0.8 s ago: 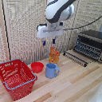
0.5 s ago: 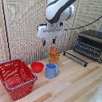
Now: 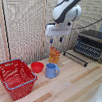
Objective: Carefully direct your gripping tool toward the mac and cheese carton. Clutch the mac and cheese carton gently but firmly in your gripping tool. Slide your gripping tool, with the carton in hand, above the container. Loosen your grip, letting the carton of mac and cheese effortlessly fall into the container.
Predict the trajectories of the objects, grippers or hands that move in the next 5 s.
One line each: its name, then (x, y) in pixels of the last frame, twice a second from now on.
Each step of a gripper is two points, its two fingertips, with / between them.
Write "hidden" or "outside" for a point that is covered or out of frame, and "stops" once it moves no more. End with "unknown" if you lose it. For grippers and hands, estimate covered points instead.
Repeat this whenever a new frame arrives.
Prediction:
orange mac and cheese carton: (54, 57) (54, 57) (54, 57) (55, 57) (56, 55) (55, 48) (52, 42) (44, 34) (35, 38) (25, 49) (15, 61)
gripper: (60, 41)/(52, 42) (61, 46)/(53, 46) (61, 51)/(53, 52) (61, 54)/(54, 55) (59, 55)/(56, 55) (59, 48)/(57, 48) (54, 38)/(52, 38) (45, 29)/(43, 29) (35, 27)/(32, 27) (23, 33)/(19, 33) (11, 49)/(6, 49)

